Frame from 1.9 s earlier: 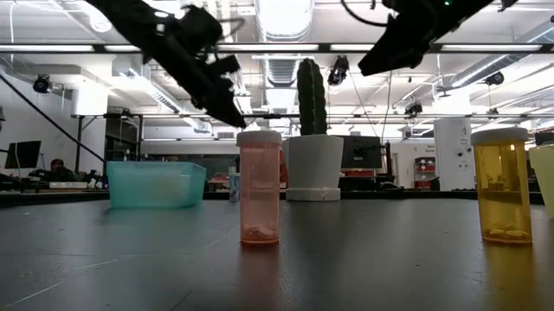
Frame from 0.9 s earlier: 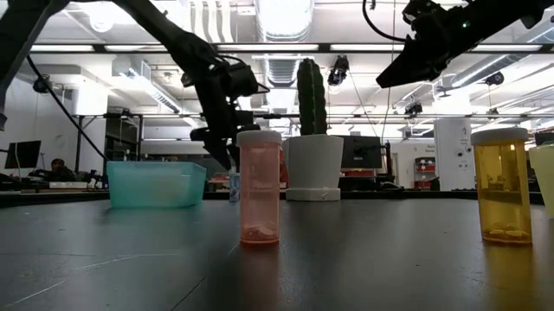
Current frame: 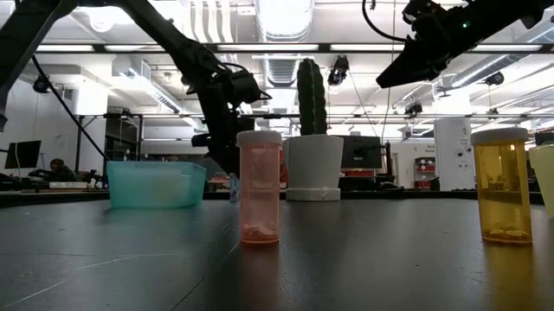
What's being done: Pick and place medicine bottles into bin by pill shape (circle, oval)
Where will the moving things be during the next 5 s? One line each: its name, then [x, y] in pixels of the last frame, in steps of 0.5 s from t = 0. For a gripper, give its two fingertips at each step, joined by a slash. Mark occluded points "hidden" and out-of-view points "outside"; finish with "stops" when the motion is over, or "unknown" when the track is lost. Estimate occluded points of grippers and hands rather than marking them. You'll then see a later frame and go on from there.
blue pill bottle: [235, 187] [246, 160] [257, 133] [274, 112] [317, 72] [279, 58] [219, 52] [143, 94] [159, 136] [165, 166] [166, 176]
left gripper: [231, 176]/[240, 177] [241, 148]/[251, 149] [252, 120]/[262, 121] [267, 98]/[279, 94] [306, 58]/[316, 51] [269, 42]/[280, 38] [212, 33]/[223, 32] [140, 81]/[154, 79] [159, 126]/[167, 122] [167, 153]/[172, 151] [169, 162]/[174, 160]
right gripper: [377, 79]/[382, 87] [377, 80]/[382, 88] [377, 80]/[382, 88] [377, 80]/[382, 89] [378, 81]/[382, 91] [373, 72]/[389, 86] [365, 60]/[399, 79] stops

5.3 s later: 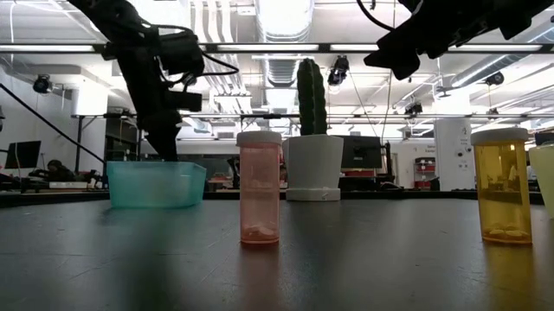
left gripper: [171, 168]/[176, 166] [170, 168]/[175, 166] [167, 169]/[173, 168] [168, 160]/[172, 158] [190, 123]/[195, 121] [232, 54]/[240, 51] outside outside outside outside outside
right gripper: [364, 60]/[399, 79] [364, 60]/[399, 79] [364, 60]/[399, 79] [364, 62]/[400, 81] [366, 66]/[408, 89] [382, 50]/[426, 87] [441, 64]/[489, 75] outside outside outside [443, 16]/[500, 39]

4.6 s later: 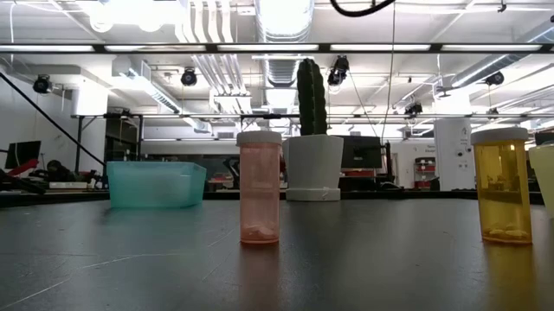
yellow pill bottle: [503, 186] [503, 186] [503, 186] [503, 186] [503, 186] [502, 186] [500, 168] [525, 84] hidden hidden hidden
right gripper: outside [443, 16]/[500, 39] [435, 74]/[489, 87] [447, 111]/[501, 116] [458, 148]/[512, 145] [464, 151]/[506, 149] [467, 136]/[499, 136] outside outside outside outside

